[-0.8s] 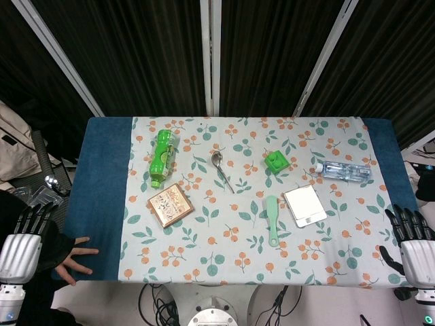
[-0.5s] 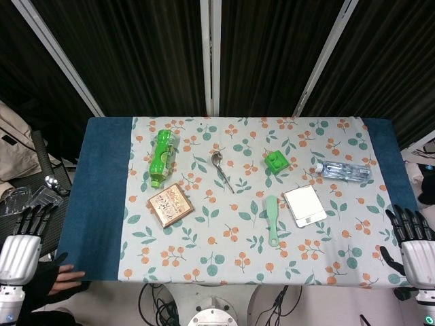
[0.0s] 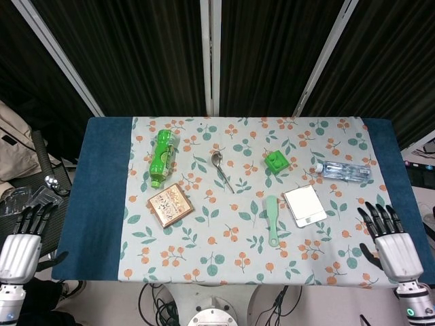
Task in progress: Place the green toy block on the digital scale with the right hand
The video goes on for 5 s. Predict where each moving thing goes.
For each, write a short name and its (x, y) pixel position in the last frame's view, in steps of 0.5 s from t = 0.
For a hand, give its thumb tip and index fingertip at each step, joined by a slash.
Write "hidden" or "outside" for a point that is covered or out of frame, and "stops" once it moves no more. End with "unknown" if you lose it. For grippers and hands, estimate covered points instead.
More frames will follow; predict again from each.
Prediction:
left robot hand: (67, 253)/(57, 205) (67, 254)/(58, 206) (67, 254)/(57, 207) (67, 255)/(57, 207) (67, 255)/(57, 207) (66, 254)/(57, 207) (65, 253)/(55, 207) (63, 253)/(51, 206) (58, 253)/(44, 206) (54, 253)/(39, 207) (53, 253)/(38, 207)
right robot hand: (361, 244)/(358, 208) (331, 246)/(317, 218) (314, 245)/(296, 221) (310, 244)/(293, 219) (310, 243)/(293, 219) (311, 242)/(293, 218) (311, 229)/(296, 203) (308, 197)/(297, 164) (285, 179)/(275, 146) (278, 173)/(268, 147) (278, 173)/(269, 150)

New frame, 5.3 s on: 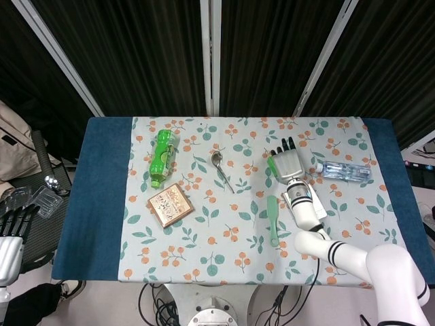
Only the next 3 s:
green toy block: (279, 164) (286, 171) (309, 189) (308, 197) stops
left robot hand: (54, 253)/(39, 206) (56, 253)/(42, 207) (60, 254)/(48, 207) stops
right robot hand: (279, 174)/(271, 151) (289, 180)/(280, 158) (312, 197)/(304, 176) (311, 205)/(303, 184) (310, 207)/(299, 183) (330, 211)/(321, 178) (359, 218)/(355, 179)

